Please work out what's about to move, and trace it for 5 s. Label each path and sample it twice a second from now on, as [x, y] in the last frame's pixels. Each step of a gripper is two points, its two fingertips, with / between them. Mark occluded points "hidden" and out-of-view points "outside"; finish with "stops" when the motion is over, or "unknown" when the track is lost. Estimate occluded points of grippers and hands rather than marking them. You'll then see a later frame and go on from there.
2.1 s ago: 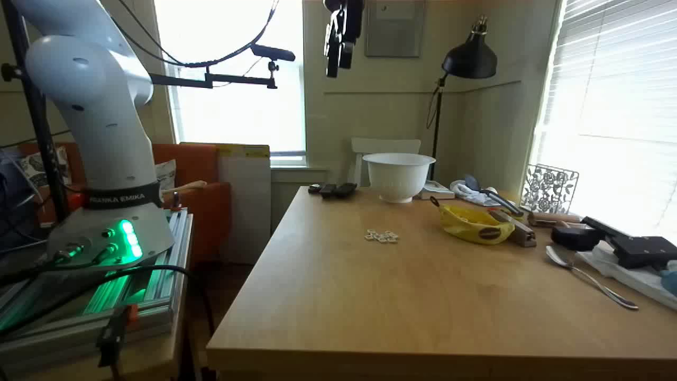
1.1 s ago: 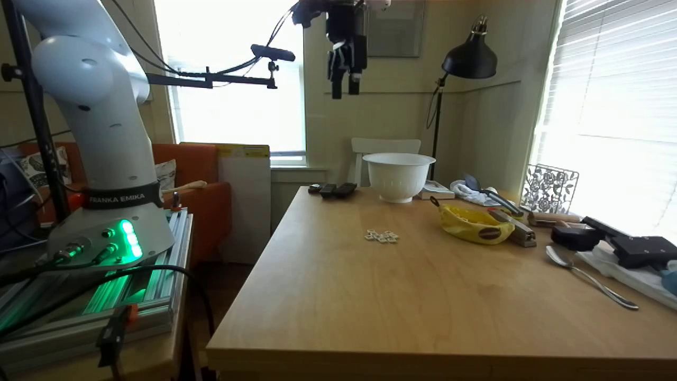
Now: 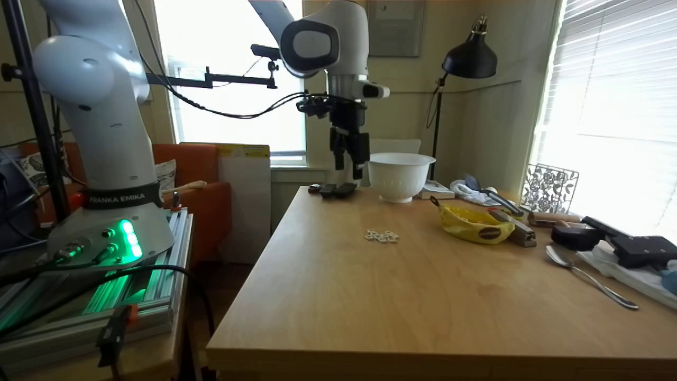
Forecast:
gripper: [358, 178]/[342, 170] [359, 179]/[342, 170] [359, 197]/[345, 189] [365, 215]/[360, 212] [370, 228]/[369, 228] [368, 234]/[367, 234] [367, 233]/[367, 233] [359, 228]/[359, 228] [360, 225]/[360, 225] [367, 223]/[367, 223] [373, 223]/[373, 223]

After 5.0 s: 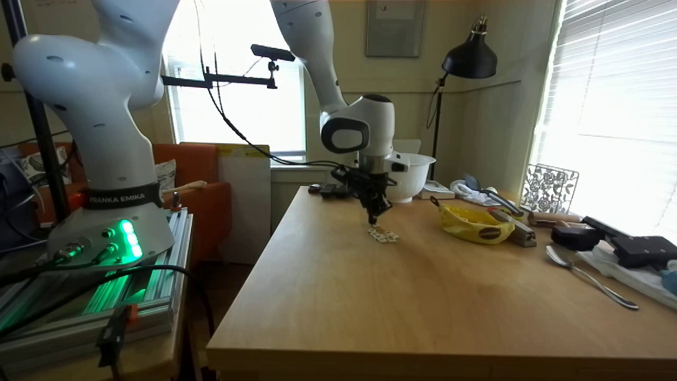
gripper: [373, 223]/[373, 223] [374, 223]/[374, 222] [383, 212]/[383, 212] [388, 220]/[388, 219] [389, 227]/[389, 227] [392, 233]/[392, 233] stops

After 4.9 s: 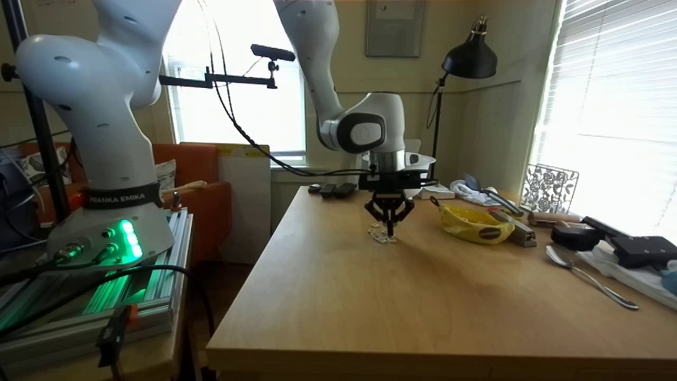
gripper: [391, 234]/[391, 234] [388, 235]/[388, 235] [383, 236]/[382, 236] [384, 227]/[383, 227] [384, 223]/[384, 223] [378, 221]/[378, 221] [381, 223]/[381, 223] [377, 231]/[377, 231] stops

